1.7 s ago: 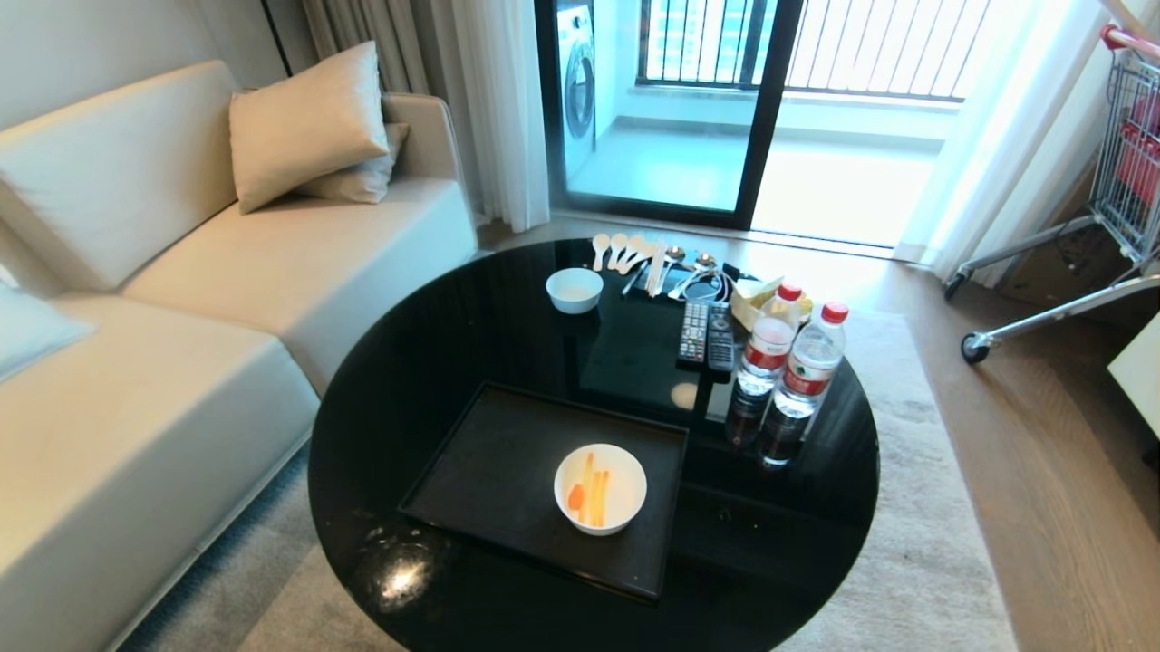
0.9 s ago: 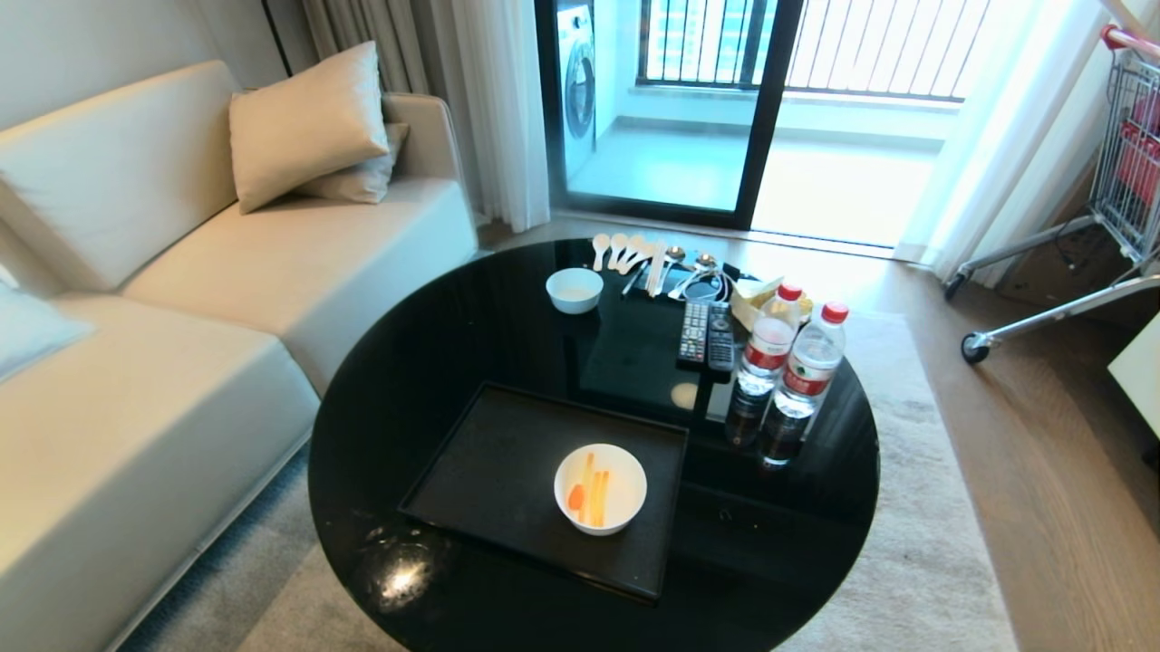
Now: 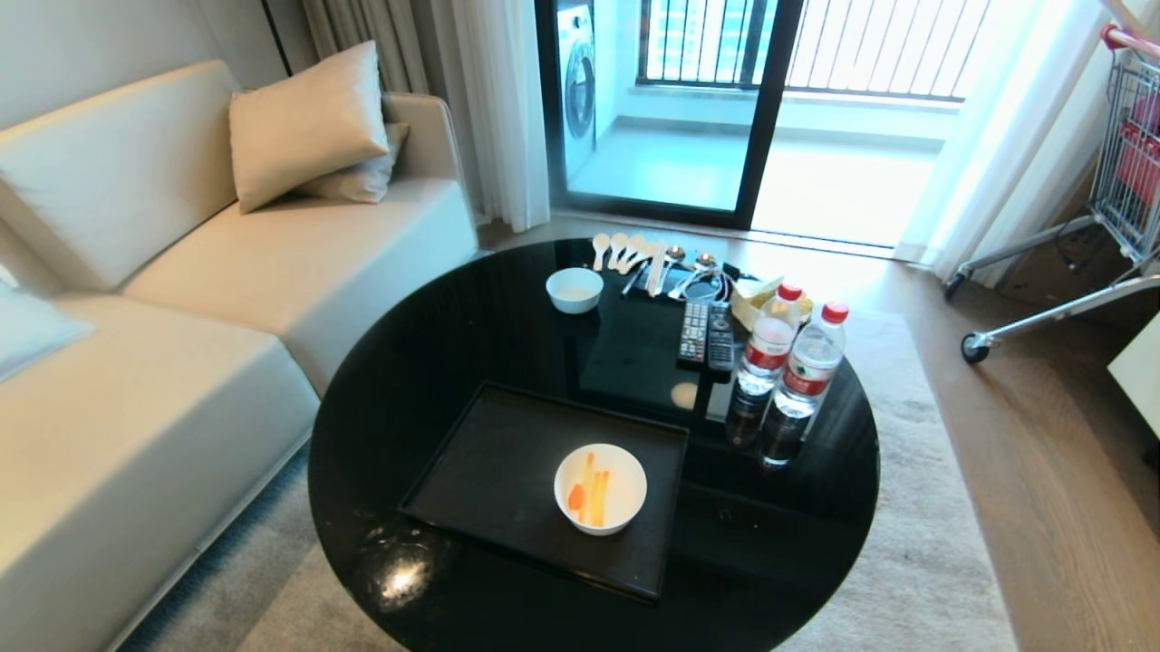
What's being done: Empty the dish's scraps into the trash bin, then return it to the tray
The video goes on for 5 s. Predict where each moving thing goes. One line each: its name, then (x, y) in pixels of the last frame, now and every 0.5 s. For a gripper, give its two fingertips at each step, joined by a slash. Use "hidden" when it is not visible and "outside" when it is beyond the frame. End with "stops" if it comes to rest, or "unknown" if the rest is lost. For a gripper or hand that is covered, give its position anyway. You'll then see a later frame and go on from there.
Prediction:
robot's right gripper: outside (1038, 377)/(1039, 376) (868, 364)/(869, 364) (729, 407)/(730, 406) (658, 435)/(660, 435) (642, 456)/(661, 458) (630, 471)/(686, 477) (619, 474)/(686, 479) (618, 483)/(689, 485) (610, 482)/(681, 481) (610, 489)/(677, 487)

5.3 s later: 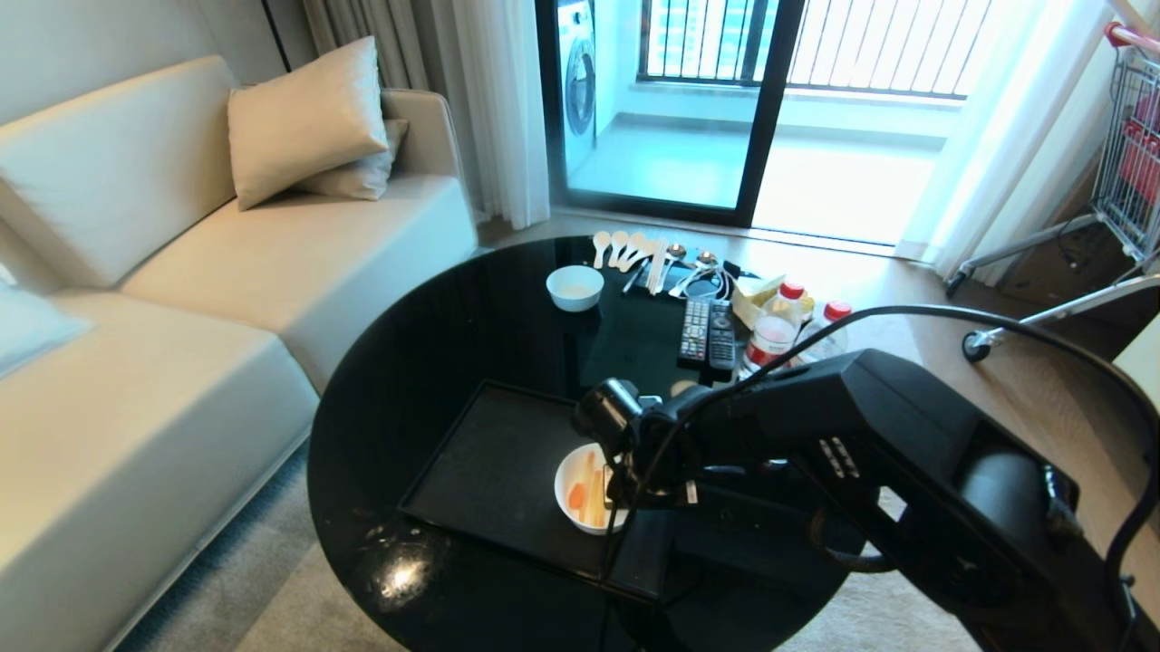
white bowl: (600, 489) (603, 489) (607, 484) (666, 480) (734, 476) (807, 486) (903, 550) (985, 606) (1004, 619) stops
round orange carrot slice: (576, 496) (585, 498) (592, 496) (649, 492) (713, 487) (782, 497) (868, 563) (942, 620) (956, 634) stops
yellow vegetable strip: (587, 487) (597, 491) (603, 489) (662, 485) (729, 480) (800, 490) (886, 556) (960, 612) (974, 623) stops
yellow vegetable strip: (600, 498) (605, 496) (610, 491) (669, 487) (736, 482) (808, 491) (896, 555) (971, 610) (985, 621) stops
robot's right gripper: (626, 493)/(662, 492) (641, 494)/(644, 494) (645, 485)/(648, 485) (673, 466)/(675, 466) (740, 444)/(743, 445) (870, 495)/(874, 496) (994, 579)/(999, 580) (1047, 633)/(1052, 635) (1064, 645)/(1069, 647) stops

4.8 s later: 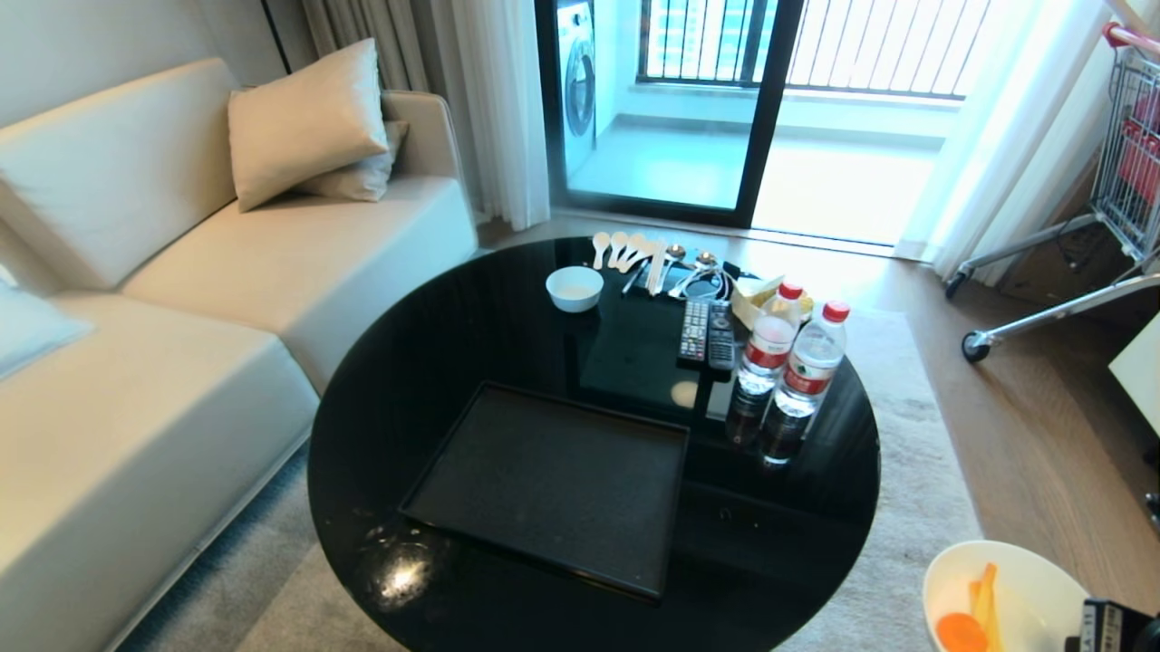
white bowl: (1010, 619) (1011, 624) (1011, 626) (1015, 626) (1022, 634) stops
yellow vegetable strip: (979, 623) (980, 628) (981, 629) (984, 630) (990, 636) stops
yellow vegetable strip: (990, 621) (991, 626) (991, 627) (995, 628) (1001, 635) stops
robot's right gripper: (1067, 647)/(1072, 649) outside (1070, 650)/outside outside outside stops

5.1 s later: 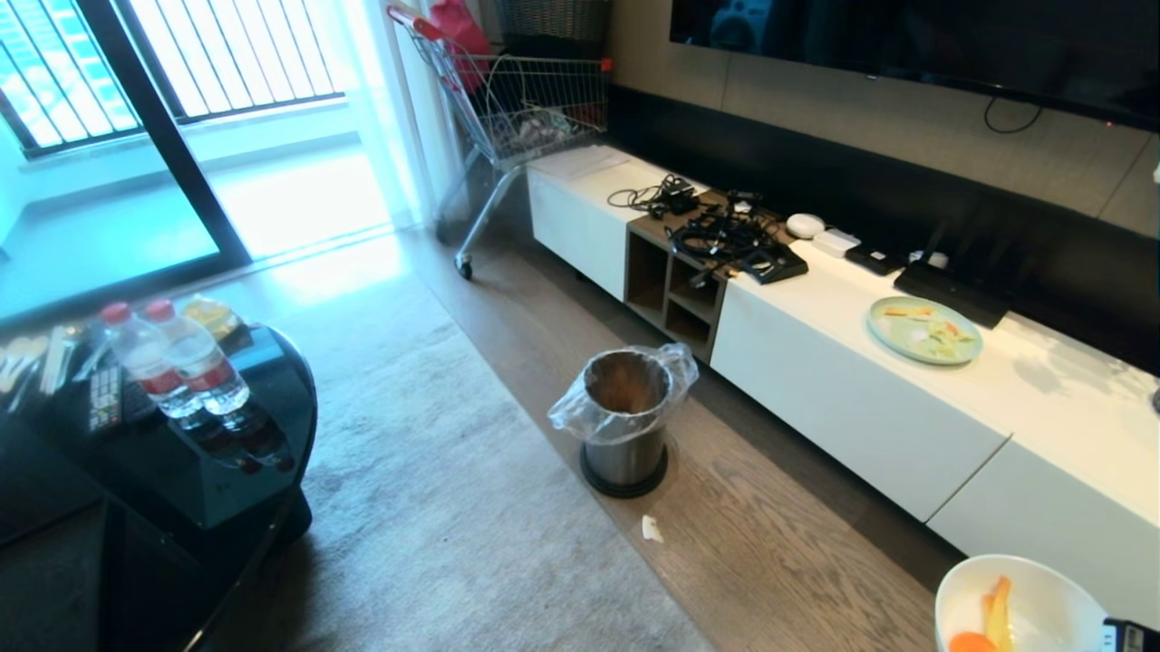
white bowl: (1024, 636) (1025, 638) (1026, 640) (1026, 642) (1026, 644) (1026, 646) (1023, 636) (1014, 595) (988, 549) (938, 473) (904, 424)
round orange carrot slice: (971, 650) (973, 650) (973, 650) (973, 650) (973, 650) (973, 650) (972, 649) (961, 607) (931, 555) (886, 480) (855, 433)
yellow vegetable strip: (991, 638) (993, 640) (993, 642) (993, 644) (993, 646) (993, 648) (990, 639) (979, 597) (951, 550) (904, 477) (877, 429)
yellow vegetable strip: (1002, 636) (1004, 638) (1004, 640) (1004, 642) (1004, 644) (1004, 646) (1001, 637) (990, 595) (962, 549) (915, 475) (886, 427)
robot's right gripper: outside outside outside outside outside outside outside (1068, 618)/(1073, 620) (1031, 556)/(1035, 558) (980, 483)/(984, 484) (947, 439)/(951, 441)

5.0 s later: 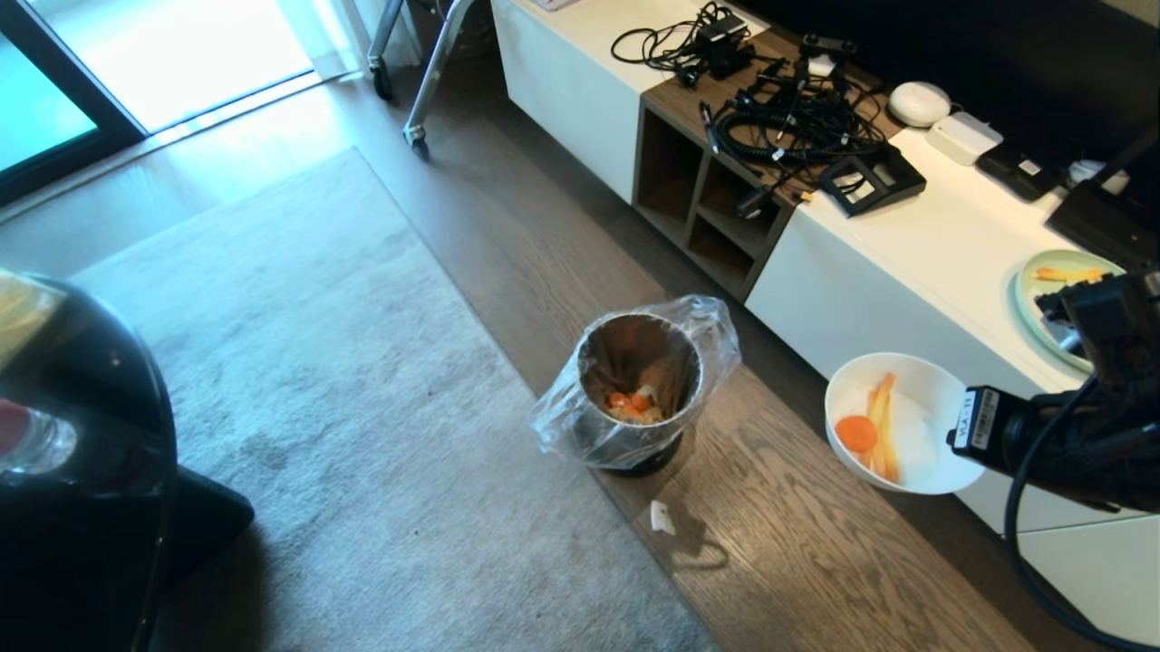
white bowl: (904, 424) (892, 393) (888, 373) (890, 368) (874, 316) (794, 247) (705, 255) (694, 252) (683, 250) (685, 245) (685, 221)
round orange carrot slice: (855, 433) (843, 402) (839, 382) (841, 376) (828, 328) (751, 265) (667, 275) (666, 275) (665, 275) (675, 265) (680, 237)
yellow vegetable strip: (877, 429) (866, 397) (861, 378) (862, 372) (848, 324) (771, 257) (684, 263) (679, 256) (674, 248) (679, 240) (681, 216)
yellow vegetable strip: (886, 427) (875, 397) (870, 378) (871, 372) (857, 322) (778, 255) (693, 261) (687, 253) (681, 244) (687, 236) (689, 212)
robot's right gripper: (947, 439)/(951, 441) (932, 410)/(936, 411) (929, 392)/(933, 393) (932, 390)/(936, 391) (922, 331)/(926, 333) (827, 250)/(831, 251) (748, 260)/(752, 261) (729, 241)/(732, 241) (723, 219)/(726, 218) (722, 206)/(725, 204) (726, 179)/(729, 176)

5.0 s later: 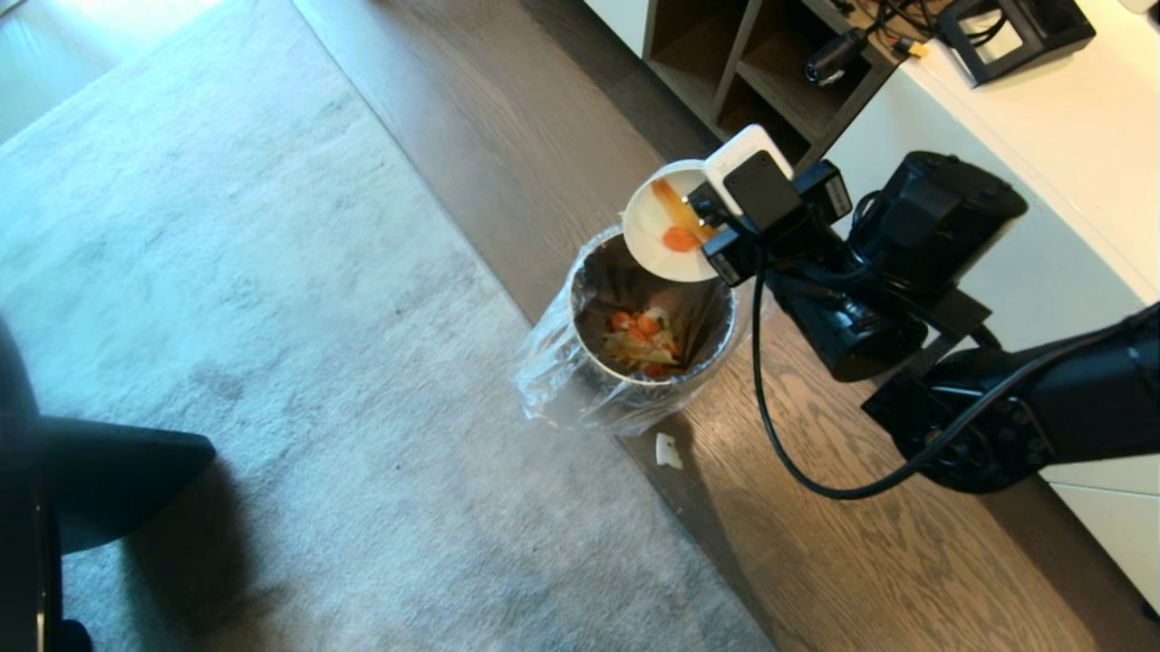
white bowl: (685, 221) (661, 229) (672, 237) (698, 225) (698, 219) (689, 215) (693, 196) (700, 173) (687, 103) (689, 66) (692, 47)
round orange carrot slice: (680, 237) (658, 246) (665, 272) (694, 258) (696, 248) (687, 247) (687, 231) (689, 212) (668, 153) (666, 122) (671, 107)
yellow vegetable strip: (681, 216) (654, 232) (667, 241) (691, 229) (690, 226) (680, 240) (688, 277) (667, 333) (663, 344) stops
yellow vegetable strip: (689, 212) (660, 229) (671, 235) (696, 224) (696, 218) (688, 219) (691, 198) (695, 176) (679, 124) (669, 206) (645, 353)
robot's right gripper: (726, 179)/(729, 176) (699, 182)/(702, 179) (705, 190)/(708, 187) (727, 184)/(729, 180) (728, 176)/(730, 172) (715, 171)/(718, 167) (721, 146)/(723, 142) (728, 122)/(731, 118) (723, 26)/(727, 20) outside outside

